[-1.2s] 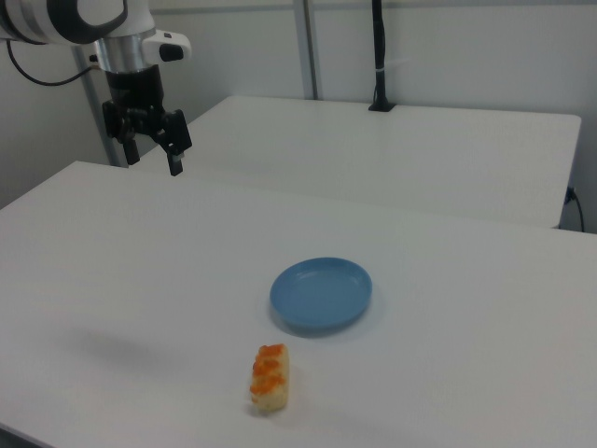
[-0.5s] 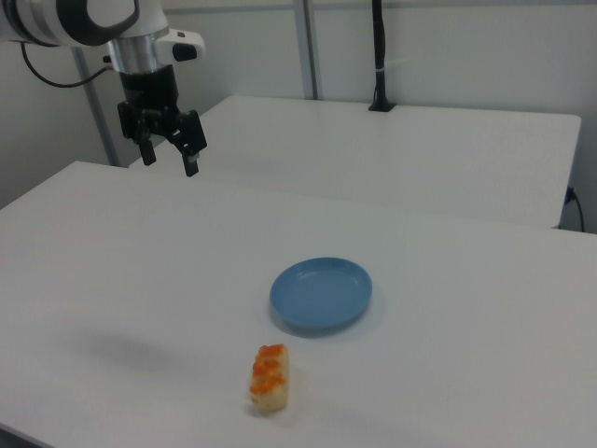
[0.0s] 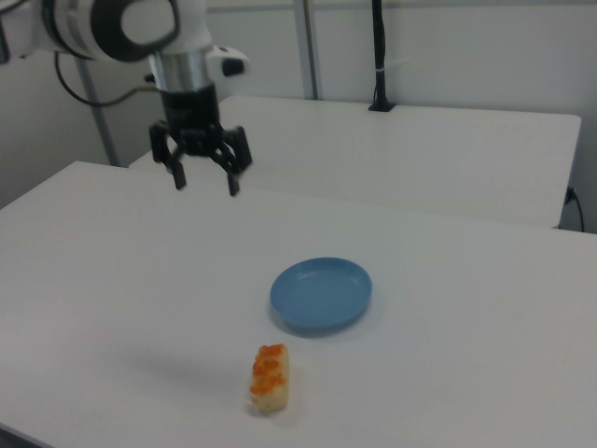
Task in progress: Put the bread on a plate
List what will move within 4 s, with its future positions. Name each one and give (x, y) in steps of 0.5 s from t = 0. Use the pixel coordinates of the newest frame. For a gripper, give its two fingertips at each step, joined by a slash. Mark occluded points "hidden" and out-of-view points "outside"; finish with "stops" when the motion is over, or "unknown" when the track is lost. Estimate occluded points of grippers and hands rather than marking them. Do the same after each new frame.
toasted bread loaf: (270, 378) (270, 378) (270, 378) (277, 353) (293, 293) (305, 279) (314, 286) (319, 290) (319, 290)
gripper: (235, 194)/(186, 189) (294, 302)/(244, 303) (294, 370)/(243, 374) (298, 391)/(268, 392) (314, 309)/(287, 305) (331, 285)/(308, 279) (333, 292)/(307, 285) (331, 286)/(298, 277) (281, 212)/(241, 208)

